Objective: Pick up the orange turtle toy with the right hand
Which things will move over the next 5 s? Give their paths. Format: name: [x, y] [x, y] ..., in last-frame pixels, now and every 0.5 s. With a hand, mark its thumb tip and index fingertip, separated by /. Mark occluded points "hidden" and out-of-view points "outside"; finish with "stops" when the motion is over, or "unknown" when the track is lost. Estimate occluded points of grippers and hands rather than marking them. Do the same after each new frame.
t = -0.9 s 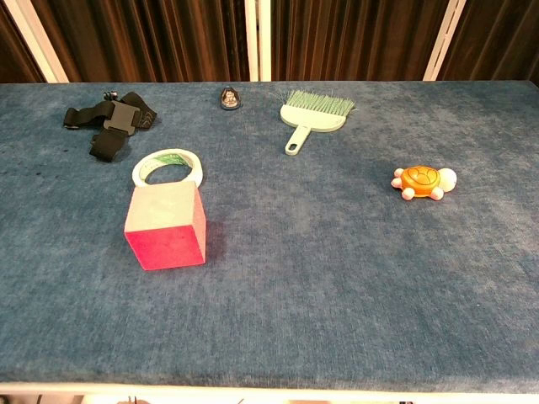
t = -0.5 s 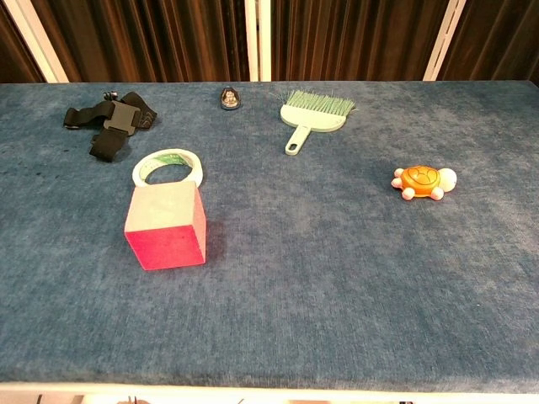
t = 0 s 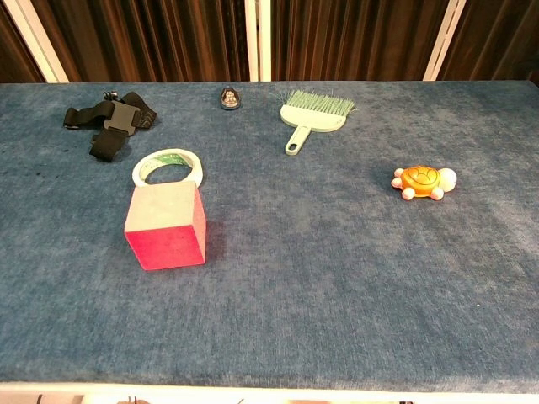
right robot hand: outside [428, 177]/[396, 116] [431, 177]/[399, 124] [427, 190]/[399, 152] [420, 187]/[405, 167] [413, 183]/[401, 166] [420, 189]/[393, 144] [416, 187]/[402, 161] [418, 184]/[409, 165] [429, 197]/[407, 152] [423, 191]/[407, 160]

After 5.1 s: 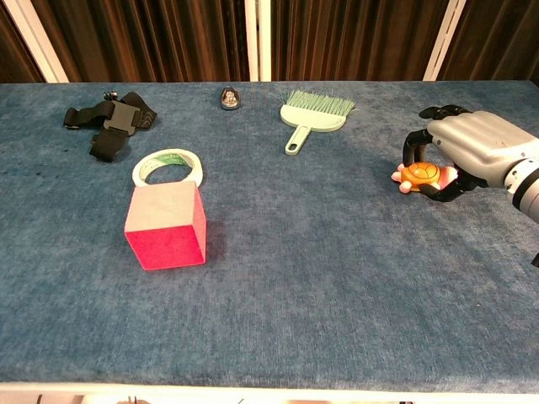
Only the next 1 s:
orange turtle toy: [424, 177] [414, 163] [424, 180]
right robot hand: [419, 187]/[408, 166] [407, 171]/[398, 152] [430, 208]/[398, 128]

